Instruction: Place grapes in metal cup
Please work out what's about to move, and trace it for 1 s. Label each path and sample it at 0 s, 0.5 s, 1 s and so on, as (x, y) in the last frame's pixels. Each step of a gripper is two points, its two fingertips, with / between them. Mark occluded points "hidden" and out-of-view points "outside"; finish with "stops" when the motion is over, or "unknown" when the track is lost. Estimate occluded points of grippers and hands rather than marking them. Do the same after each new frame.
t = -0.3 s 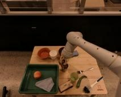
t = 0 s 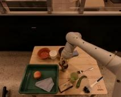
robot gripper: (62, 65)/(65, 65) (62, 65)/(65, 66) (60, 62)/(67, 64)

